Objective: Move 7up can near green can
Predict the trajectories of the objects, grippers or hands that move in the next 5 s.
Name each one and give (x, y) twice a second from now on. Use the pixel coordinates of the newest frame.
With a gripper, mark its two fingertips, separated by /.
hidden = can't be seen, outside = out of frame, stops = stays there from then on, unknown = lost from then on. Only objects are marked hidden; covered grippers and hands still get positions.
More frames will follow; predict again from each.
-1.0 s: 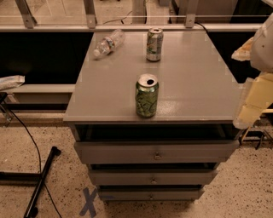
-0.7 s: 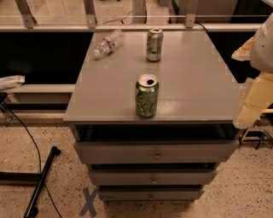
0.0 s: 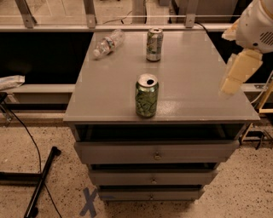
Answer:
silver 7up can: (154, 44) (154, 44) (154, 44) (154, 44) (154, 44) (154, 44) (154, 44) (158, 42) (166, 43) (189, 32) (199, 37)
robot gripper: (224, 95)/(223, 36) (203, 67)/(213, 15) (181, 54)/(196, 14) (158, 50)/(174, 23) (144, 50)/(158, 28) (141, 49)/(152, 29) (141, 43)/(148, 32) (146, 39)/(152, 30) (155, 39)/(160, 29) (175, 31)/(181, 17) (185, 36)/(192, 20)

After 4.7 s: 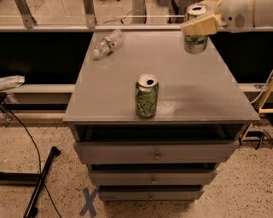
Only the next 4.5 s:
silver 7up can: (197, 29) (200, 42) (203, 52) (201, 64) (191, 82) (183, 93) (177, 98) (178, 98) stops
robot gripper: (182, 28)/(189, 13) (187, 40)/(193, 24) (190, 50)/(197, 33) (189, 62)/(196, 45) (179, 81)/(188, 63) (170, 93)/(179, 74) (165, 98)/(175, 80) (186, 97)/(202, 68) (207, 95)/(229, 55) (221, 95)/(247, 47)

